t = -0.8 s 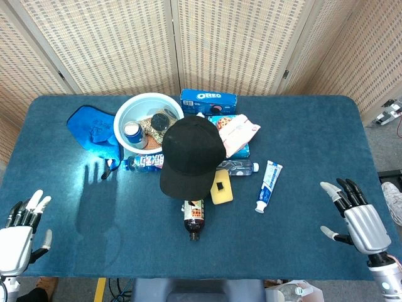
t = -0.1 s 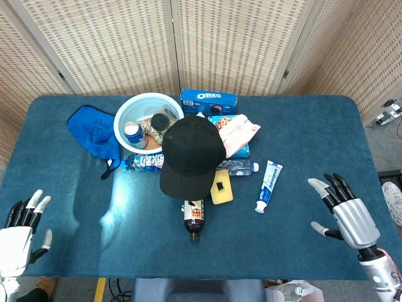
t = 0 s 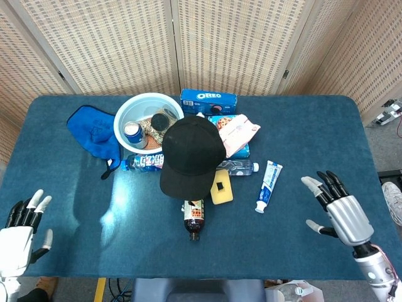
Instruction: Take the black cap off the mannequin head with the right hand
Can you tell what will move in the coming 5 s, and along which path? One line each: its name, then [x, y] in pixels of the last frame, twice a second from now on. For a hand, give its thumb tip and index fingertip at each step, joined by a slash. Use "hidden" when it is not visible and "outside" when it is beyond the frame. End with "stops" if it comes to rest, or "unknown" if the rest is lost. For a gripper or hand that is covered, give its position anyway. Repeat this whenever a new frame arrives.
black cap: [192, 157] [192, 157] [192, 157] [192, 157] [192, 157] [192, 157] [194, 156] [193, 152] [190, 147] [185, 134] [182, 120]
right robot hand: [307, 221]/[302, 179] [275, 209]/[261, 172] [248, 206]/[229, 175] [227, 202]/[203, 175] [215, 199]/[190, 174] [203, 198]/[179, 177] [198, 194]/[188, 187] [196, 188]/[188, 182] [194, 176]/[187, 167] [190, 152]/[182, 143] [196, 120]/[190, 111]

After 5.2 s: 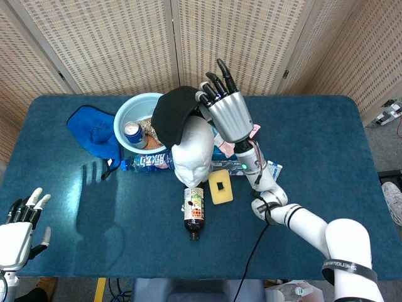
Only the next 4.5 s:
black cap: [180, 114] [202, 82] [238, 87] [254, 100] [270, 117] [276, 129] [281, 141] [287, 151] [293, 157] [297, 160]
left robot hand: [48, 228]/[50, 195] [49, 228]/[50, 195] [51, 227]/[53, 195] [53, 228]/[55, 196] [55, 229]/[57, 197] [57, 230]/[59, 198] [57, 230]/[59, 199] [57, 232]/[59, 200] [54, 232]/[56, 199] [53, 230]/[55, 199]
right robot hand: [202, 105]/[197, 97] [227, 81]/[224, 71] [255, 82]/[253, 73] [272, 94]/[269, 86] [285, 110]/[283, 101] [291, 133]/[289, 124] [301, 158]/[299, 147] [312, 179]/[310, 154] [318, 186]/[320, 147] [323, 191]/[326, 152]

